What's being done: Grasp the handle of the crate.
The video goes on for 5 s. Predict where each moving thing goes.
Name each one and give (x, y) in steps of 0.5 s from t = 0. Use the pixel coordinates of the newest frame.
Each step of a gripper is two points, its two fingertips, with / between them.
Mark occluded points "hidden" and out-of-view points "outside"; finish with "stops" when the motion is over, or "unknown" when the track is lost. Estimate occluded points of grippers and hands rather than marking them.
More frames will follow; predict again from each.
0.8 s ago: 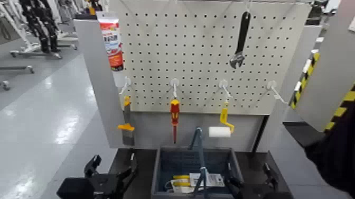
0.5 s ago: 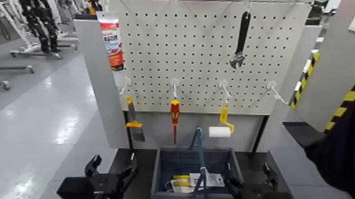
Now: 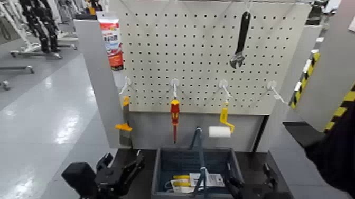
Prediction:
blue-grey crate with handle: (197, 173) (197, 173) (197, 173) (197, 173) (197, 173) (197, 173) (197, 173) (197, 173) (198, 174) (200, 176) (201, 180)
robot's left gripper: (112, 156)/(142, 153) (139, 147)/(160, 141) (161, 148)/(175, 136) (182, 147)/(190, 132) (193, 150)/(198, 132) (203, 155)/(204, 134) (207, 152)/(208, 137) (209, 148)/(210, 146) (210, 150)/(210, 149) (213, 154)/(213, 153) (213, 161)/(213, 160)
robot's right gripper: (229, 168)/(265, 167) (228, 168)/(264, 167) (226, 168)/(263, 167) (226, 167)/(262, 166) (224, 167)/(260, 166) (223, 166)/(258, 164) (223, 165)/(258, 164) (223, 166)/(259, 164) stops

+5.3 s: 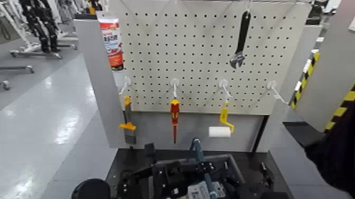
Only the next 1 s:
robot's left gripper: (214, 166)/(214, 166) (215, 172)/(215, 171) (215, 174)/(215, 173)

